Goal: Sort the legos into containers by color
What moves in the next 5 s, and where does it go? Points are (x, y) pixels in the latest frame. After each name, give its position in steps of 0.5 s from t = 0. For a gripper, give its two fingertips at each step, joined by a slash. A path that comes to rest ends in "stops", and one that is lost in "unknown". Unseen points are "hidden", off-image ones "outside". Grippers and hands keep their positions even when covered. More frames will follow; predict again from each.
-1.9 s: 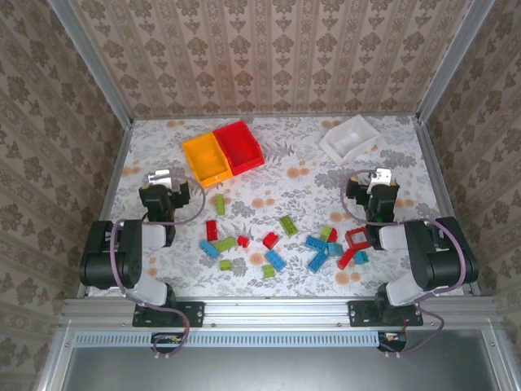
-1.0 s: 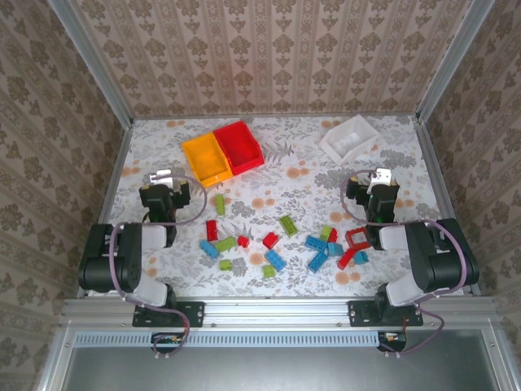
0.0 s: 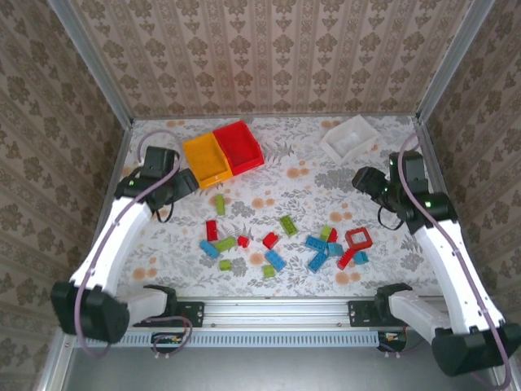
yellow bin: (207, 160) (207, 160) (207, 160) (211, 161) (222, 166) (234, 171) (244, 175) stops
red bin: (239, 147) (239, 147) (239, 147) (243, 149) (256, 158) (270, 168) (281, 175) stops
white bin: (350, 140) (350, 140) (350, 140) (349, 143) (343, 156) (336, 169) (330, 180) (326, 181) stops
robot's left gripper: (165, 196)/(189, 183) (179, 171)/(193, 163) (188, 168)/(197, 163) (195, 170)/(200, 169) (211, 171)/(214, 171) (221, 174)/(224, 174) (228, 180)/(230, 180) (223, 178)/(235, 178) (244, 189)/(258, 190) (271, 214)/(283, 220) (282, 215)/(293, 222)
robot's right gripper: (359, 179)/(378, 191) (356, 162)/(372, 174) (357, 155)/(370, 167) (358, 145)/(370, 157) (360, 141)/(369, 149) (359, 158)/(362, 160) (341, 177)/(344, 177) (339, 173)/(351, 176) (364, 209)/(373, 214) (361, 241)/(368, 250) (359, 240)/(364, 247)

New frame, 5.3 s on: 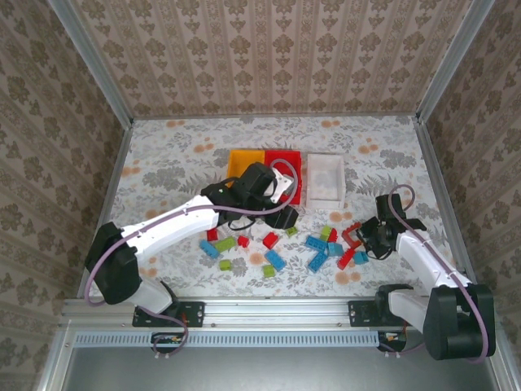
red window frame lego: (355, 235) (340, 190) (322, 173) (323, 181) hidden hidden hidden (323, 185) hidden hidden (323, 185)
long green brick: hidden (221, 209) (221, 209) (221, 209) (221, 209) (220, 209) (216, 211) (222, 198) (239, 178) (242, 182) (240, 182)
robot's left gripper: (284, 211)/(295, 218) (282, 182)/(295, 188) (292, 172)/(305, 177) (265, 190)/(279, 194) (211, 207)/(227, 208) (206, 212)/(220, 215) (214, 210)/(220, 211) (214, 199)/(220, 200) (237, 182)/(245, 183) (237, 180)/(251, 181) (223, 202)/(239, 203)
robot's right gripper: (360, 239)/(362, 241) (349, 193)/(350, 194) (330, 173)/(331, 174) (325, 172)/(334, 175) (290, 194)/(306, 193) (271, 215)/(288, 212) (271, 215)/(286, 213) (271, 208)/(287, 205) (275, 197)/(292, 195) (286, 210)/(302, 205) (271, 259)/(285, 246)

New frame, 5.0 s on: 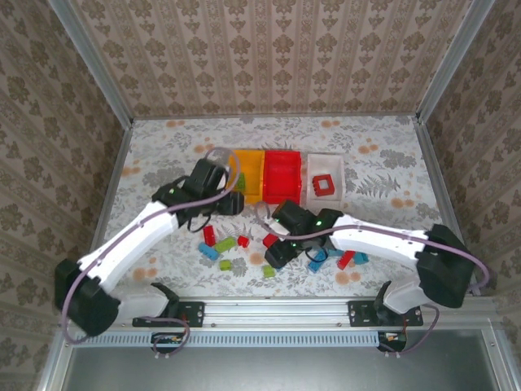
long blue brick: (275, 260) (277, 258) (278, 256) (279, 230) (280, 198) (281, 176) (282, 172) stops
long green brick: (225, 244) (225, 244) (225, 244) (225, 244) (225, 244) (225, 244) (225, 244) (226, 246) (227, 240) (231, 200) (247, 180)
robot's left gripper: (223, 201)/(239, 202) (211, 216)/(227, 216) (213, 216)/(229, 217) (228, 209)/(243, 210) (228, 212)/(243, 214) (218, 237)/(235, 244) (219, 239)/(237, 249) (222, 241)/(236, 250) (225, 242)/(232, 247) (228, 188)/(236, 190) (241, 178)/(254, 177)
robot's right gripper: (271, 258)/(285, 245) (264, 261)/(278, 253) (270, 256)/(278, 251) (282, 207)/(290, 205) (272, 184)/(286, 184) (273, 190)/(291, 187) (281, 212)/(300, 208) (281, 213)/(299, 210) (282, 215)/(301, 212) (277, 202)/(295, 200) (278, 193)/(296, 193)

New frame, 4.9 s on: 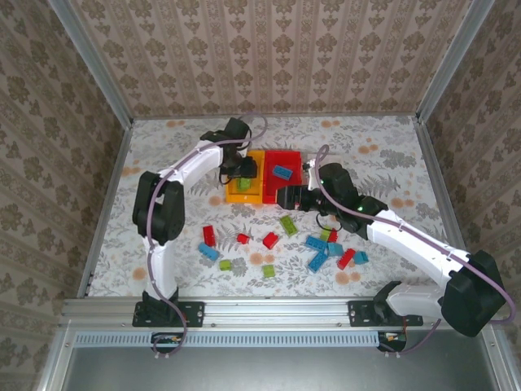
medium red brick: (270, 240) hidden hidden hidden hidden hidden (319, 195) hidden (319, 195) hidden hidden
long green brick: (288, 226) hidden hidden hidden hidden (287, 211) (287, 211) (287, 211) hidden hidden (287, 211)
long blue brick: (208, 251) (208, 251) (208, 251) (208, 251) (208, 251) (208, 251) (208, 251) (208, 251) (207, 251) (204, 252) (249, 198)
robot's left gripper: (242, 176)/(252, 176) (237, 175)/(252, 173) (216, 207)/(232, 205) (210, 213)/(226, 211) (218, 208)/(234, 206) (256, 193)/(271, 195) (243, 204)/(261, 207) (196, 248)/(217, 240) (205, 260)/(217, 250) (202, 256)/(207, 251) (241, 198)/(247, 196)
robot's right gripper: (278, 194)/(296, 193) (281, 207)/(301, 204) (264, 247)/(282, 234) (264, 246)/(278, 235) (271, 223)/(282, 217) (315, 192)/(327, 192) (314, 187)/(333, 188) (268, 227)/(285, 217) (260, 239)/(275, 227) (260, 235)/(275, 225) (290, 182)/(309, 183)

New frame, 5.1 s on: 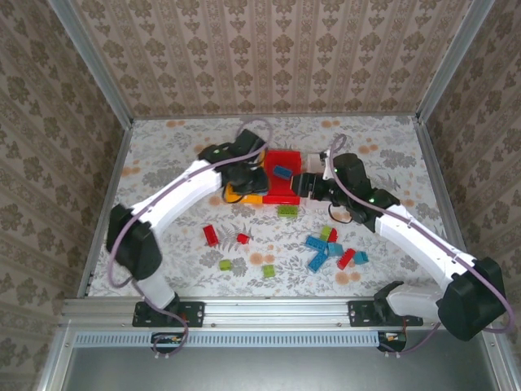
long blue brick: (258, 187) (266, 185) (273, 183) (281, 181) stops
short red brick: (332, 235) (332, 235) (332, 235) (332, 235) (332, 236) (331, 236) (330, 204) (332, 196) hidden hidden hidden
long green brick: (325, 234) (325, 234) (325, 234) (325, 234) (324, 235) (320, 235) (314, 228) stops
robot's left gripper: (257, 189)/(263, 188) (280, 185)/(289, 185) (273, 184)/(286, 185) (258, 204)/(270, 206) (259, 204)/(271, 207) (260, 206)/(272, 208) (263, 201)/(275, 204) (259, 201)/(272, 204) (237, 221)/(252, 223) (212, 258)/(238, 259) (217, 270)/(235, 266)
robot's right gripper: (294, 181)/(313, 182) (310, 185)/(330, 189) (331, 207)/(349, 214) (334, 223)/(347, 232) (329, 226)/(339, 234) (331, 233)/(335, 236) (331, 192)/(336, 194) (329, 188)/(339, 189) (314, 181)/(330, 182) (279, 223)/(297, 217) (272, 232)/(287, 225)

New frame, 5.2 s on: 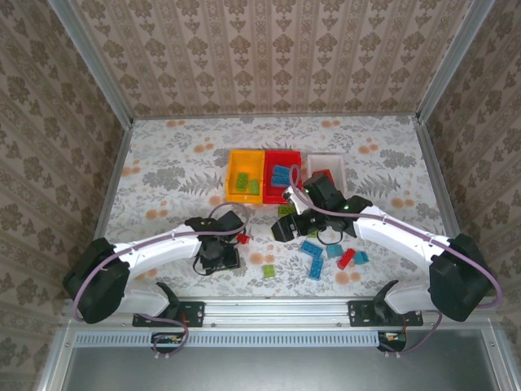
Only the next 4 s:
robot's left gripper: (219, 268)/(233, 266) (221, 254)/(230, 253) (234, 184)/(242, 182) (244, 174)/(253, 172) (239, 175)/(252, 173) (261, 206)/(276, 211) (281, 211)/(293, 220) (281, 211)/(294, 220) (263, 194)/(278, 199)
robot's right gripper: (272, 233)/(288, 226) (274, 230)/(290, 223) (276, 194)/(292, 191) (270, 188)/(288, 185) (279, 191)/(298, 187) (331, 224)/(353, 230) (359, 241)/(369, 262) (358, 248)/(361, 259) (349, 212)/(355, 217)

